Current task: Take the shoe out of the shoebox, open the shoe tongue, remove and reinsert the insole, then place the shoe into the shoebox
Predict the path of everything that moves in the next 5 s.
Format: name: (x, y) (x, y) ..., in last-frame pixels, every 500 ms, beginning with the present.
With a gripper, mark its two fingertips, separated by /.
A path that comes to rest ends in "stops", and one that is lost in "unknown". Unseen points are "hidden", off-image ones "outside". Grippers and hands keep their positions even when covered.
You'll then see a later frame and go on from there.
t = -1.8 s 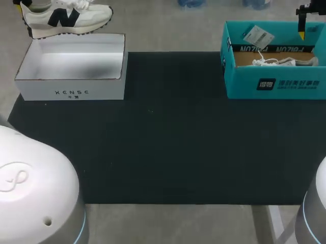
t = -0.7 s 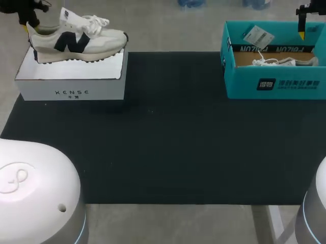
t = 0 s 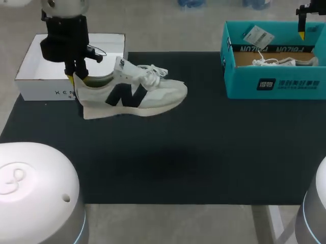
white sneaker with black N logo: (129, 93) (154, 106) (156, 114) (160, 118) (166, 118) (174, 126) (176, 136) (175, 143) stops
robot's left gripper: (79, 85)/(77, 85) (103, 99)/(100, 99) (103, 100)/(100, 99) (109, 100)/(106, 99) (117, 104)/(115, 104) (128, 116)/(126, 115) (132, 128)/(130, 127) (133, 136)/(131, 135) (142, 132)/(126, 127) (133, 114)/(106, 114) (120, 108)/(92, 112)

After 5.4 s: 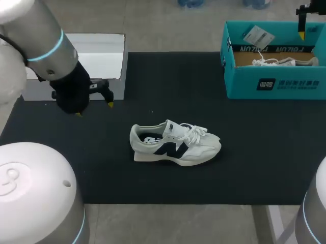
robot's left gripper: (110, 106)/(83, 112) (81, 115)/(57, 130) (82, 113)/(65, 138) (82, 113)/(69, 139) (87, 116)/(82, 142) (86, 121)/(85, 148) (105, 129)/(100, 154) (106, 129)/(98, 152) (119, 133)/(112, 155) (125, 133)/(119, 154) (136, 136)/(129, 157)

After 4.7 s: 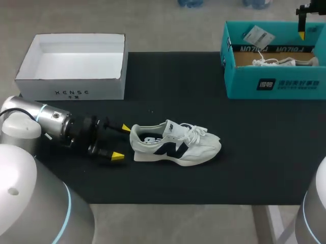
robot's left gripper: (131, 135)/(124, 155) (139, 136)/(133, 157) (143, 137)/(139, 158) (145, 137)/(142, 159) stops
robot's right gripper: (304, 39)/outside (304, 39)/outside (304, 39)/outside (304, 39)/outside (304, 39)/outside (303, 39)/outside (257, 51)/(283, 54) (226, 71)/(251, 75) (225, 69)/(250, 73) (187, 89)/(213, 90) (173, 99)/(199, 101)

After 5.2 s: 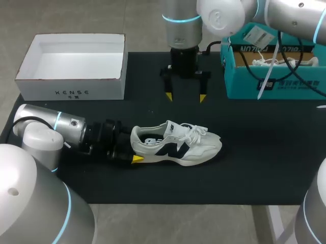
robot's right gripper: (173, 99)/(198, 101) (148, 127)/(175, 127) (156, 133)/(181, 131) (160, 140)/(184, 136) (175, 138)/(189, 136) (183, 132)/(192, 131) (180, 122)/(194, 122) (195, 122)/(195, 123) (206, 129)/(207, 129) (190, 120)/(201, 122) (163, 113)/(190, 107)

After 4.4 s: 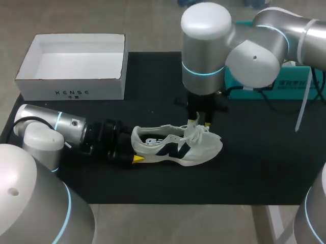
robot's right gripper: (196, 124)/(204, 126) (166, 111)/(193, 108) (162, 118)/(183, 103) (162, 121)/(172, 101) (166, 122)/(164, 104) (161, 120)/(161, 118) (160, 130)/(160, 130) (166, 133)/(166, 132) (167, 135)/(167, 135) (167, 133)/(167, 133) (171, 131)/(171, 131)

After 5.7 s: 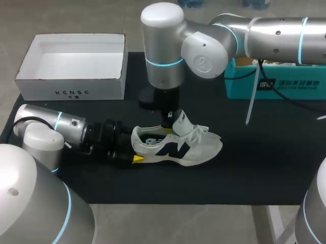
robot's right gripper: (170, 132)/(170, 132) (171, 132)/(171, 132) (173, 136)/(173, 136) (173, 136)/(173, 135) (172, 135)/(173, 133) (169, 140)/(172, 131) (167, 152)/(170, 144) (169, 154)/(171, 149) (170, 150)/(170, 150) (173, 143)/(173, 143) (174, 134)/(174, 134)

